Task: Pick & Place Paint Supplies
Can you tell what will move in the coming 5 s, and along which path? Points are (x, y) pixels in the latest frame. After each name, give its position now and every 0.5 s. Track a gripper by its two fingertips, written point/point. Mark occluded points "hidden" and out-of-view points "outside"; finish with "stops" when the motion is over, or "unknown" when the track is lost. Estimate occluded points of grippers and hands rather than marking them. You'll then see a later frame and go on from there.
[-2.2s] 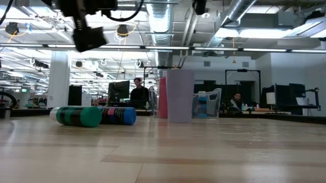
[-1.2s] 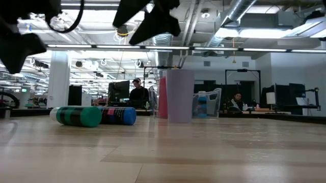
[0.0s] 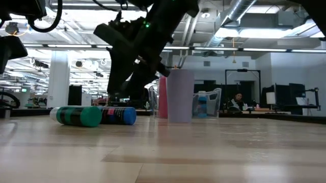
blue paint bottle: (113, 115) (113, 115) (113, 115) (113, 115) (111, 115) (108, 115) (104, 115) (104, 115) (107, 113) (90, 58) (76, 17)
robot's left gripper: outside (2, 70)/outside (3, 70)/outside (8, 69)/outside (8, 69)/outside (9, 69)/outside (10, 68)/outside (10, 67)/outside (14, 65)/outside (21, 83)/(15, 60) (47, 53)/(49, 26)
robot's right gripper: (110, 93)/(124, 96) (116, 99)/(129, 100) (118, 102)/(130, 103) (118, 103)/(129, 105) (116, 123)/(129, 124) (108, 118)/(121, 120) (106, 110)/(118, 113) (109, 115)/(119, 116) (112, 111)/(122, 114) (98, 54)/(107, 62) (82, 6)/(89, 18)

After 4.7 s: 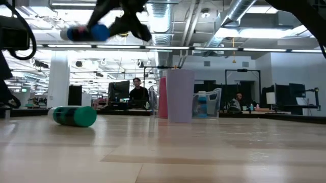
blue paint bottle: (86, 34) (70, 6) (66, 1) (64, 0) hidden hidden hidden hidden hidden hidden hidden
green paint bottle: (73, 116) (80, 116) (69, 116) (75, 116) (77, 116) (74, 116) (72, 116) (70, 116) (76, 116) (72, 116) (75, 116)
robot's left gripper: (8, 99)/(8, 79) (59, 30)/(59, 3) (67, 11)/outside (67, 5)/outside outside outside outside outside outside outside outside
robot's right gripper: (92, 31)/(101, 41) outside/(85, 12) outside/(79, 4) outside/(78, 1) outside outside outside outside outside outside outside

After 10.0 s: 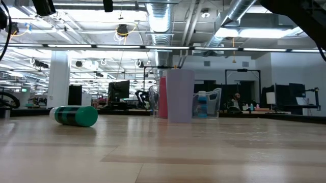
blue paint bottle: hidden hidden hidden hidden hidden (160, 1) hidden hidden hidden (244, 1) (226, 19)
robot's left gripper: outside outside outside outside outside outside outside outside (88, 11)/outside (103, 39)/(109, 13) (109, 46)/(115, 21)
robot's right gripper: outside outside outside outside outside outside outside outside outside outside (224, 14)/(228, 17)

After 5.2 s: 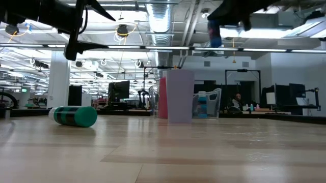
blue paint bottle: (214, 32) (203, 62) (197, 63) (200, 64) (194, 80) (194, 89) (194, 98) (193, 102) stops
robot's left gripper: (109, 46)/(115, 21) (113, 41)/(117, 15) (113, 41)/(117, 15) (111, 48)/(118, 24) (113, 77)/(125, 55) (114, 80)/(126, 58) stops
robot's right gripper: (208, 19)/(211, 23) (196, 51)/(199, 53) (191, 53)/(194, 54) (195, 53)/(198, 54) (190, 70)/(193, 71) (189, 81)/(193, 82) (191, 84)/(195, 85) (188, 90)/(192, 91) (188, 91)/(193, 92) (185, 89)/(194, 91) (187, 73)/(195, 75)

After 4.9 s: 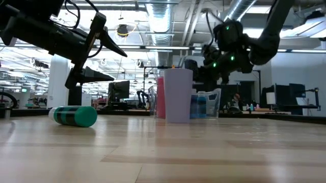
robot's left gripper: (115, 79)/(127, 56) (118, 77)/(130, 52) (126, 62)/(133, 36) (128, 45)/(131, 20) (131, 37)/(131, 12) stops
robot's right gripper: (185, 80)/(194, 82) (198, 49)/(205, 51) (203, 58)/(208, 62) (201, 55)/(205, 57) (199, 63)/(201, 64) (204, 70)/(205, 71) (202, 74)/(202, 75) (203, 79)/(203, 80) (203, 85)/(201, 86) stops

